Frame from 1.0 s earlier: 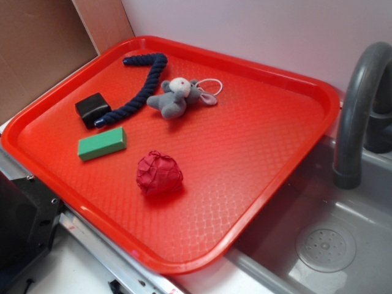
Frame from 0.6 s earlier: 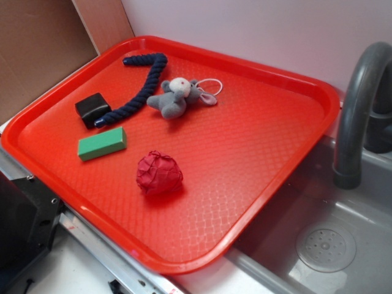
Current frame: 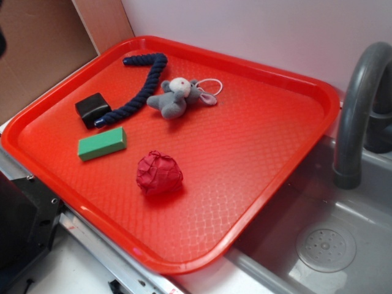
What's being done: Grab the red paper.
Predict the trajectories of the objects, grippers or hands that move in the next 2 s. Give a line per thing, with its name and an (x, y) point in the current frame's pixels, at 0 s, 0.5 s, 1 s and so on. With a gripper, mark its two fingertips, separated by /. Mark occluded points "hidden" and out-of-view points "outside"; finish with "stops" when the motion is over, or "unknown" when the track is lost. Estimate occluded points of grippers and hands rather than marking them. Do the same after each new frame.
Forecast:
crumpled red paper ball: (159, 173) (159, 173) (159, 173) (156, 171) (150, 168)
robot's right gripper: (1, 19)/(10, 45) (104, 79)/(95, 121) (145, 115)/(139, 159) (165, 159)/(157, 201) (158, 166)/(156, 197)

